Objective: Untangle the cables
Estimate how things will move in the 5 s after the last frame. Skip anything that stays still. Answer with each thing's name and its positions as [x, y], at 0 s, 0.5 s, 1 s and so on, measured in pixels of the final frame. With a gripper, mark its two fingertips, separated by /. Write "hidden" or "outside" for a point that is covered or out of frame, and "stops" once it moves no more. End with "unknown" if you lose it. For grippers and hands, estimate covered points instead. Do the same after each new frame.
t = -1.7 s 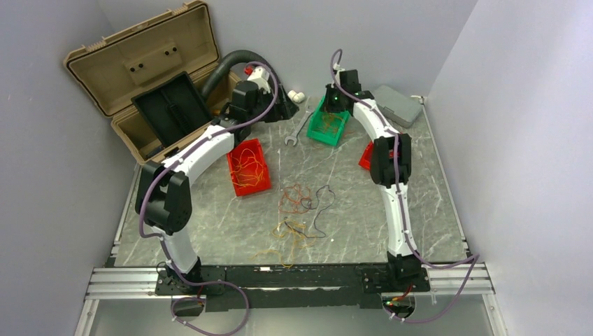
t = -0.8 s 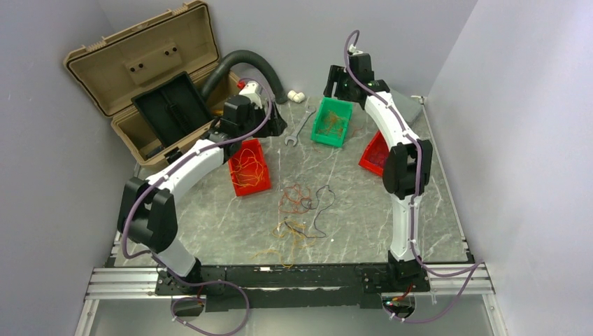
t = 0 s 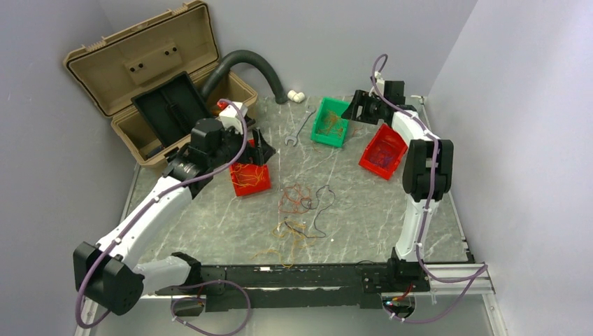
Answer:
robot's left gripper: [252, 145]/[274, 150] [247, 152]/[270, 158] [246, 152]/[269, 159] [245, 153]/[268, 160] [244, 153]/[268, 160] [244, 154]/[267, 162] [244, 153]/[267, 161] [245, 154]/[268, 161] stops
robot's right gripper: [342, 117]/[356, 120] [339, 122]/[349, 124] [344, 125]/[345, 125] [344, 125]/[344, 125] [340, 112]/[340, 112] [327, 104]/[327, 104] [325, 114]/[326, 114] [320, 121]/[323, 121] [323, 114]/[336, 115] [311, 143]/[324, 149] [309, 140]/[321, 148]

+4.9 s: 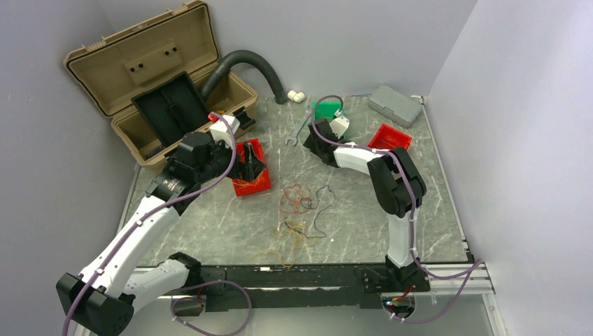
robot's left gripper: [242, 157]/[265, 165] [242, 157]/[265, 165] [241, 157]/[264, 165] [241, 159]/[264, 167] [241, 161]/[264, 169] [256, 175]/[276, 181] [277, 202]/[292, 195] [291, 199]/[300, 186] [285, 204]/[293, 193] [292, 198]/[294, 196] [290, 165]/[290, 165]
robot's right gripper: [309, 142]/[322, 150] [314, 140]/[316, 142] [316, 137]/[316, 137] [328, 120]/[328, 120] [318, 125]/[322, 127] [319, 107]/[339, 113] [333, 152]/[355, 157] [341, 156]/[363, 161] [343, 159]/[366, 163] [344, 159]/[367, 163] [341, 167]/[362, 169]

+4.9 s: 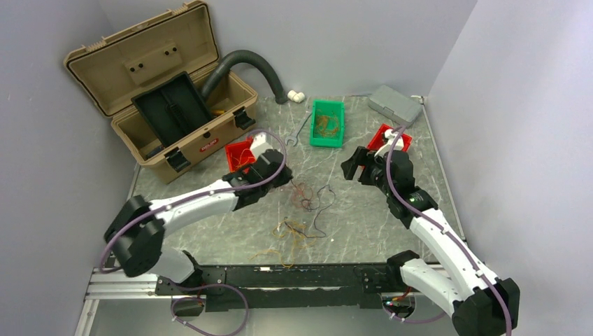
thin orange cable: [301, 193] [299, 165] [294, 140] [301, 138] [321, 123] [327, 122] [327, 127] stops
thin dark purple cable: [312, 212] [304, 206] [296, 201] [296, 201] [296, 201] [296, 201] [296, 201] [296, 201] [297, 201] [298, 202] [307, 191]
robot's left gripper: [290, 171]/[290, 171] [295, 131]/[295, 131] [297, 116]/[297, 116] [301, 115]/[301, 115] [328, 105]/[328, 105] [327, 98]/[327, 98] [318, 111]/[333, 113] [287, 107]/[310, 111] [242, 155]/[267, 161] [220, 161]/[248, 168] [221, 168]/[248, 176]
robot's right gripper: [342, 164]/[365, 167] [326, 182]/[345, 182] [305, 187]/[321, 182] [325, 172]/[346, 170] [366, 161]/[392, 167] [372, 156]/[399, 162] [367, 158]/[395, 164] [326, 183]/[350, 181] [293, 191]/[314, 184] [294, 190]/[300, 188] [309, 175]/[310, 175]

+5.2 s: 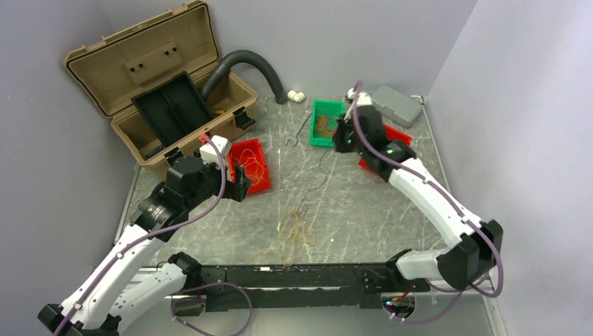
thin dark purple cable: [316, 179] [363, 108] [361, 97] [358, 90] [361, 86] [372, 94] [406, 100] [458, 98] [433, 106] [402, 116] [395, 128]
thin yellow cable: [290, 236] [333, 189] [341, 177] [342, 176] [341, 178] [334, 186] [313, 193] [298, 201] [294, 194] [289, 192] [287, 193]
robot's left gripper: [225, 170]/[251, 180] [243, 176]/[265, 188] [281, 179]/[301, 194] [313, 167]/[329, 184] [343, 163]/[352, 172] [340, 181]/[340, 181] [301, 190]/[301, 190] [288, 199]/[288, 199] [286, 188]/[286, 188] [286, 176]/[286, 176] [279, 181]/[279, 181]
robot's right gripper: [333, 139]/[333, 139] [376, 91]/[376, 91] [371, 78]/[372, 78] [366, 72]/[366, 73] [368, 68]/[369, 68] [387, 63]/[388, 63] [445, 74]/[446, 75] [478, 73]/[479, 73] [461, 85]/[461, 86] [415, 87]/[415, 87] [418, 97]/[418, 97]

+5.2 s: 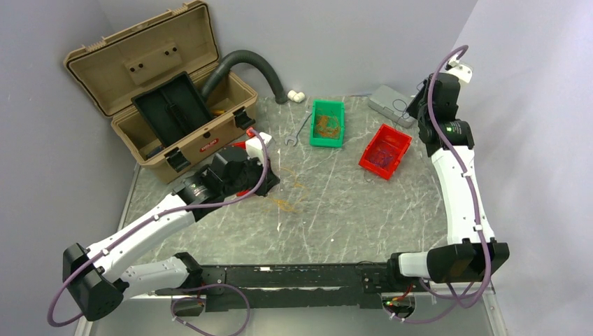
thin dark purple cable: [394, 133] [389, 150] [406, 108] [397, 126] [384, 153] stops
thin yellow cable: [287, 192] [287, 192] [285, 192] [283, 193] [283, 193] [283, 193] [283, 193] [276, 187] [263, 177] [250, 167] [249, 168]
robot's left gripper: [279, 180]/[279, 180] [279, 179]/[279, 179] [278, 179]/[278, 179] [278, 179]/[278, 179] [278, 179]/[278, 179] [277, 179]/[277, 179] [278, 179]/[278, 179] [277, 179]/[277, 179] [265, 143]/[265, 143] [242, 126]/[242, 126] [240, 156]/[241, 156]
robot's right gripper: [418, 102]/[419, 103] [416, 115]/[416, 116] [432, 77]/[433, 78] [417, 104]/[417, 104] [396, 143]/[396, 143] [388, 155]/[391, 156] [387, 133]/[406, 143] [326, 166]/[346, 166] [310, 176]/[327, 171] [316, 169]/[334, 163] [320, 169]/[339, 164]

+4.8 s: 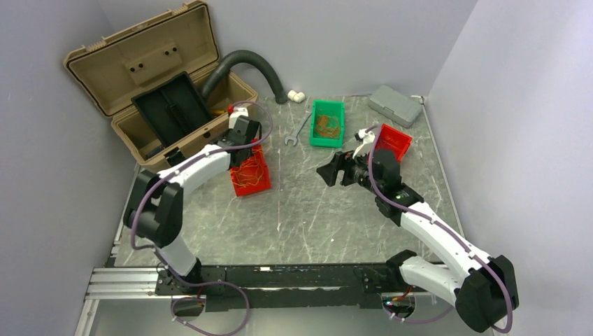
robot's left gripper: [240, 150]/[240, 150] [236, 160]/[240, 159] [231, 148]/[231, 148] [221, 151]/[221, 151] [246, 159]/[246, 159] [250, 166]/[250, 166] [231, 156]/[247, 153] [223, 167]/[249, 165] [214, 185]/[239, 188] [197, 184]/[223, 181] [168, 183]/[194, 173]
robot's right gripper: [317, 169]/[336, 164] [321, 169]/[340, 164] [321, 170]/[340, 165] [321, 170]/[340, 165] [322, 170]/[342, 165] [327, 167]/[347, 164] [329, 169]/[349, 167] [332, 168]/[357, 167] [348, 173]/[375, 173] [359, 177]/[386, 177] [378, 169]/[405, 173]

